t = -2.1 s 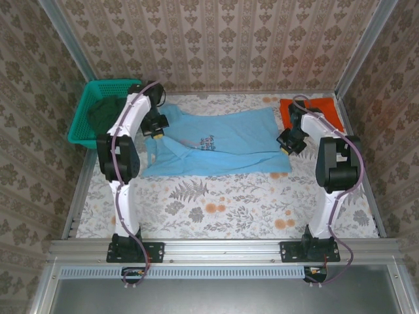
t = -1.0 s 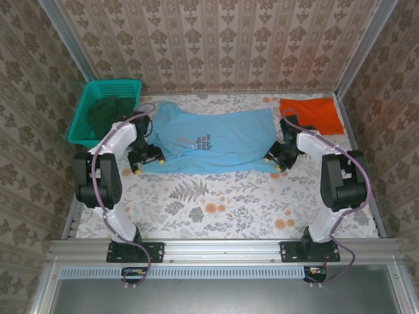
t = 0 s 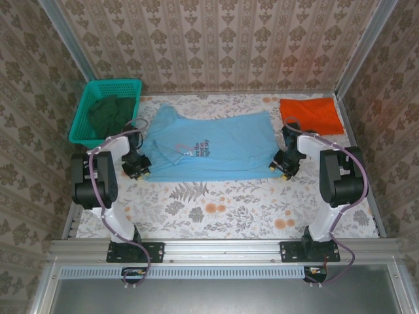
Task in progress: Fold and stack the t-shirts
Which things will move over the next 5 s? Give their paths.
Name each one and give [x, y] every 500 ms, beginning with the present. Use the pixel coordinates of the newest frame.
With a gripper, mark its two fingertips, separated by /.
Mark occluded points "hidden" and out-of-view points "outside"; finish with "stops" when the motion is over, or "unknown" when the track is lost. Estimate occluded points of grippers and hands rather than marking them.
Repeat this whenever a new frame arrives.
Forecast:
light blue t-shirt: [210, 148] [212, 163] [218, 169] stops
robot's left gripper: [142, 177]/[145, 176] [137, 195]/[143, 191] [129, 178]/[140, 172] [158, 189]/[163, 187] [144, 196]/[153, 192] [141, 186]/[151, 181] [146, 204]/[153, 199] stops
robot's right gripper: [274, 171]/[282, 177] [276, 189]/[287, 197] [281, 179]/[293, 191] [283, 181]/[284, 182] [282, 171]/[293, 181] [242, 157]/[251, 163] [182, 181]/[192, 178] [177, 186]/[187, 180] [181, 185]/[188, 181] [184, 183]/[187, 181] [187, 176]/[189, 175]

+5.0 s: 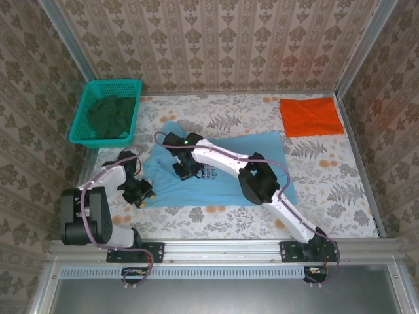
light blue t-shirt: [218, 171] [216, 172] [213, 172] [212, 173] [212, 173] [210, 184] stops
robot's left gripper: [145, 204]/[150, 199] [143, 204]/[148, 200] [137, 203]/[145, 197] [156, 175]/[165, 171] [158, 196]/[166, 193] [155, 207]/[164, 203] [150, 184]/[164, 179] [154, 134]/[171, 129] [151, 126]/[166, 122] [156, 132]/[166, 130] [157, 132]/[164, 131]
robot's right gripper: [187, 176]/[189, 175] [192, 169]/[195, 168] [209, 153]/[221, 155] [264, 177]/[272, 182] [274, 202]/[279, 206] [273, 211]/[277, 216] [277, 214]/[286, 225] [270, 156]/[281, 166] [274, 136]/[281, 141] stops

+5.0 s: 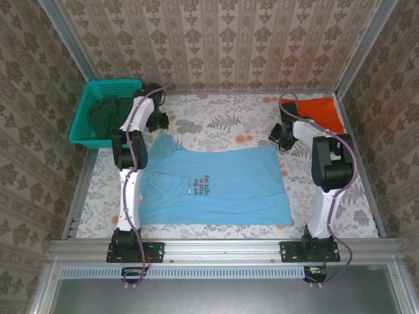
robot's left gripper: [157, 132]/[164, 131] [160, 132]/[165, 131] [162, 132]/[166, 132] [165, 132]/[165, 132] [171, 136]/[171, 136] [169, 132]/[169, 132] [164, 130]/[164, 130] [159, 129]/[159, 129] [152, 128]/[152, 128] [147, 134]/[147, 134] [141, 161]/[141, 161]
robot's right gripper: [273, 139]/[280, 144] [273, 140]/[280, 144] [274, 139]/[280, 144] [274, 138]/[281, 142] [273, 140]/[278, 143] [272, 141]/[277, 144] [274, 143]/[276, 144] [273, 144]/[273, 144] [277, 137]/[278, 138] [282, 148]/[282, 148] [286, 160]/[286, 161]

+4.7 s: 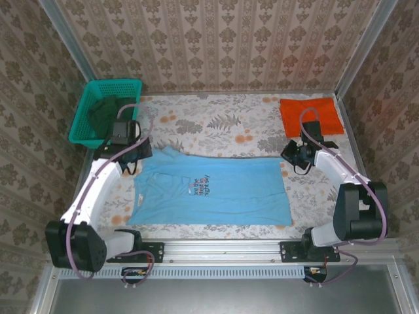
light blue t-shirt: [209, 190] [210, 195] [211, 196] [211, 196] [212, 195] [222, 189] stops
robot's left gripper: [144, 148]/[144, 148] [140, 170]/[140, 170] [126, 184]/[131, 181] [150, 166]/[154, 165] [155, 174]/[158, 173] [166, 166]/[169, 165] [173, 151]/[177, 150] [168, 151]/[170, 151] [169, 157]/[171, 156] stops
robot's right gripper: [285, 157]/[285, 157] [286, 165]/[287, 166] [289, 176]/[294, 180] [270, 163]/[274, 165] [267, 166]/[269, 167] [283, 162]/[285, 163] [282, 142]/[289, 147] [197, 143]/[205, 145] [187, 156]/[193, 156] [183, 160]/[190, 160] [183, 162]/[190, 162]

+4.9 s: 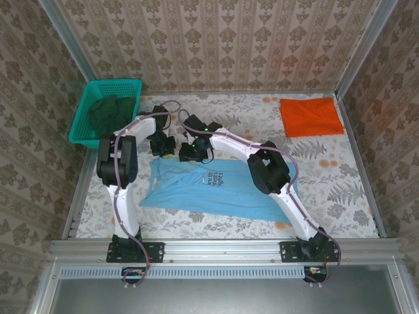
robot's left gripper: [169, 156]/[170, 156] [169, 157]/[170, 156] [169, 157]/[170, 156] [169, 156]/[170, 156] [169, 156]/[170, 156] [168, 156]/[169, 156] [156, 147]/[165, 146] [158, 163]/[166, 162] [160, 156]/[161, 156] [153, 146]/[157, 146] [162, 137]/[171, 136]
robot's right gripper: [183, 161]/[189, 161] [184, 163]/[187, 163] [184, 165]/[185, 165] [187, 173]/[188, 173] [197, 185]/[198, 184] [199, 188]/[206, 186] [221, 168]/[228, 169] [258, 162]/[265, 165] [273, 164]/[280, 169] [281, 166]/[287, 172] [281, 159]/[289, 167]

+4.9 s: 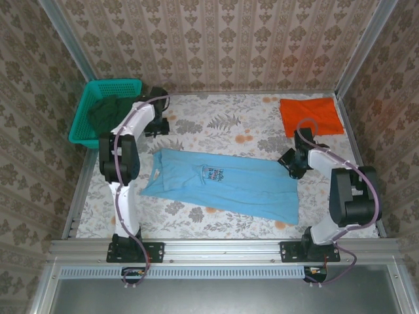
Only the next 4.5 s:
light blue t-shirt: [225, 183] [228, 176] [231, 169] [237, 166] [243, 163] [229, 160] [218, 158] [214, 157] stops
robot's left gripper: [153, 135]/[162, 135] [172, 159]/[181, 157] [191, 131]/[198, 129] [224, 111]/[233, 108] [210, 103]/[226, 97] [154, 128]/[172, 118] [145, 142]/[164, 132] [169, 170]/[184, 165] [178, 205]/[189, 203] [178, 211]/[189, 209]
robot's right gripper: [282, 164]/[289, 171] [258, 168]/[267, 172] [262, 173]/[271, 177] [252, 180]/[262, 183] [230, 185]/[239, 186] [208, 177]/[216, 179] [178, 169]/[188, 172] [210, 169]/[221, 171] [247, 205]/[257, 207] [244, 208]/[253, 210]

